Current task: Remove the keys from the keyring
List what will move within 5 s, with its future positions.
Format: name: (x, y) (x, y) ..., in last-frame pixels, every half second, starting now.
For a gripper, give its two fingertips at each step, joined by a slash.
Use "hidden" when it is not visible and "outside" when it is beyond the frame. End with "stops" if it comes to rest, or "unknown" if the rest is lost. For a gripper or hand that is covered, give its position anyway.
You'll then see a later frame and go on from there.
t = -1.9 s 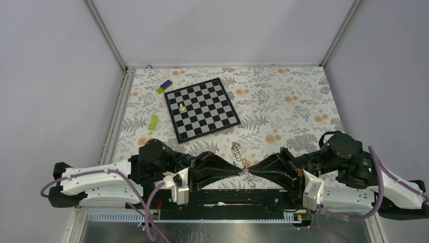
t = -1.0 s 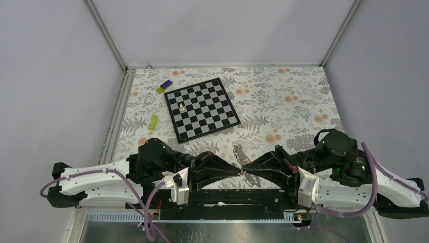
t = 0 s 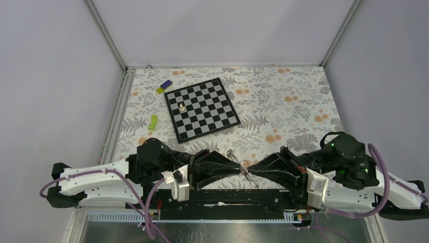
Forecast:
robot's left gripper: (240, 167)/(240, 172) (240, 167)/(240, 172) (240, 169)/(239, 175) (242, 173)/(241, 179) (241, 169)/(240, 174) (240, 174)/(240, 179) stops

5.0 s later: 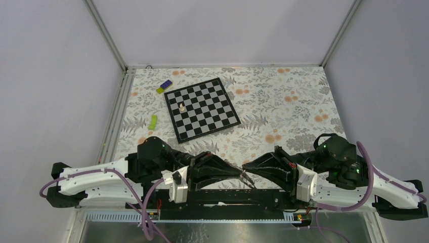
metal keyring plate with small rings: (241, 174) (238, 172) (238, 159) (237, 146) (237, 142) (237, 142) (239, 143) (239, 144) (240, 143) stops
key with black tag: (241, 177) (236, 173) (234, 159) (233, 144) (233, 140) (234, 140) (235, 141) (235, 142) (236, 143) stops
robot's left gripper: (240, 174)/(240, 176) (233, 164)/(233, 171) (227, 146)/(228, 155) (227, 134)/(230, 146) (234, 135)/(237, 146) (234, 135)/(236, 144) (236, 136)/(238, 143) (236, 134)/(237, 139) (237, 137)/(237, 137) (239, 143)/(239, 143) (239, 147)/(239, 147)
robot's right gripper: (242, 167)/(242, 167) (242, 166)/(242, 166) (241, 151)/(241, 151) (241, 135)/(241, 135) (240, 131)/(240, 131) (240, 133)/(240, 133) (240, 135)/(240, 135) (239, 137)/(239, 137) (239, 137)/(239, 137) (240, 136)/(240, 136) (242, 132)/(242, 132)

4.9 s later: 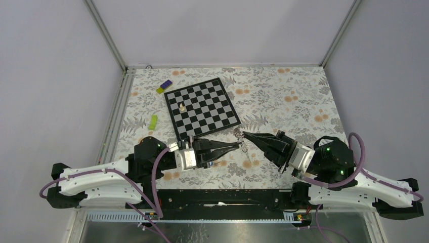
robot's left gripper: (239, 147)/(239, 147) (238, 147)/(238, 147) (238, 150)/(238, 150) (238, 149)/(239, 156) (235, 143)/(236, 152) (236, 143)/(238, 151) (239, 144)/(240, 152) (239, 142)/(241, 149) (239, 140)/(241, 146) (239, 139)/(239, 140) (239, 139)/(239, 140)

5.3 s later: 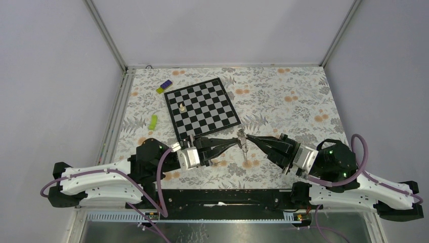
metal keyring plate with small rings: (243, 143) (243, 146) (242, 146) (242, 148) (243, 152) (244, 158) (246, 162) (244, 161) (242, 158) (243, 156) (242, 154)
key with black tag: (239, 144) (238, 144) (238, 146) (239, 147) (239, 149) (237, 153) (238, 157) (238, 157) stops
robot's left gripper: (239, 141)/(239, 141) (238, 143)/(238, 143) (239, 144)/(239, 144) (239, 145)/(239, 145) (239, 146)/(239, 146) (239, 146)/(239, 147) (239, 151)/(239, 151) stops
robot's right gripper: (245, 136)/(245, 136) (246, 134)/(246, 134) (245, 135)/(245, 135) (244, 137)/(244, 137) (246, 144)/(247, 141) (249, 148)/(251, 141) (245, 149)/(248, 139) (243, 152)/(245, 145) (242, 152)/(243, 148) (243, 150)/(243, 150) (245, 147)/(245, 147)

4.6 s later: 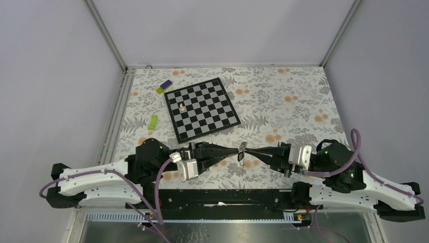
key with black tag: (240, 156) (239, 153) (239, 154) (237, 154) (235, 152) (235, 153) (234, 154) (235, 149) stops
robot's left gripper: (239, 152)/(239, 152) (238, 150)/(239, 154) (239, 149)/(239, 155) (240, 149)/(241, 156) (240, 146)/(241, 157) (240, 144)/(242, 155) (237, 135)/(242, 157) (231, 135)/(235, 154) (237, 141)/(240, 153) (236, 144)/(238, 153) (238, 145)/(240, 155)

